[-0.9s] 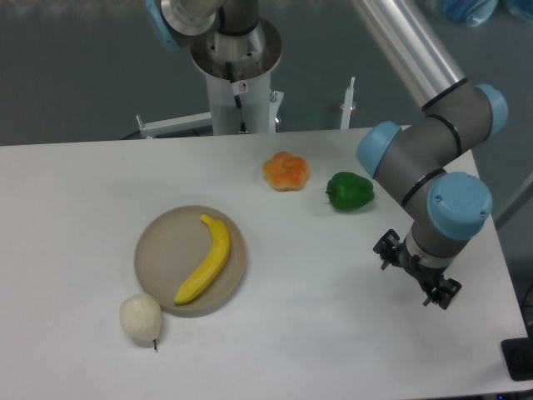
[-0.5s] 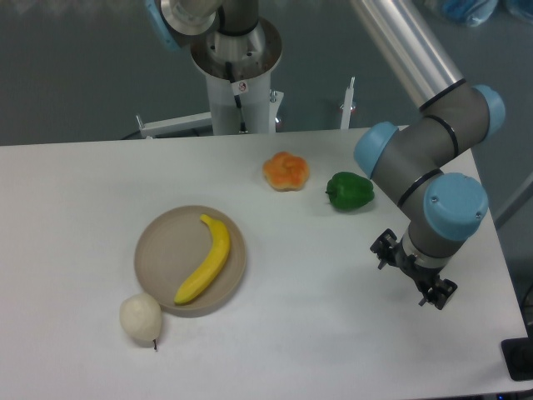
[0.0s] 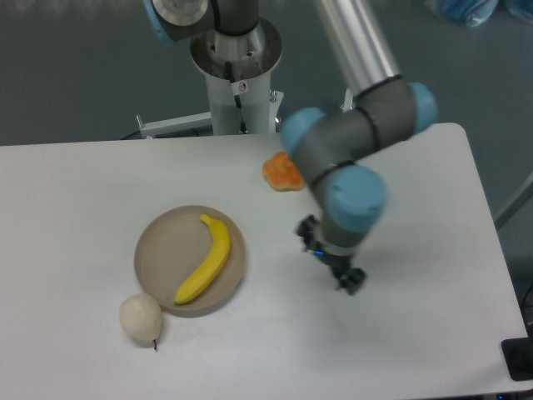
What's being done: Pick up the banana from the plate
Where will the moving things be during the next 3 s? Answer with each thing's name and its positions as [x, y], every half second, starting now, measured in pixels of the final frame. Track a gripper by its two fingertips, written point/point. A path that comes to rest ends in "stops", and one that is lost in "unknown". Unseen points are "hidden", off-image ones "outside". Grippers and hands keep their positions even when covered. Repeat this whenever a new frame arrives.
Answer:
yellow banana: [207, 260] [207, 260] [207, 260] [207, 260] [216, 261] [277, 252] [352, 254]
pale white pear: [141, 317] [141, 317] [141, 317] [141, 317] [137, 319] [121, 317] [132, 317]
gripper: [341, 284]/[311, 248] [241, 287]/[208, 258] [223, 287]/[187, 265] [214, 288]/[191, 274] [209, 283]/[209, 283] [260, 262]/[260, 262] [359, 276]/[359, 276]

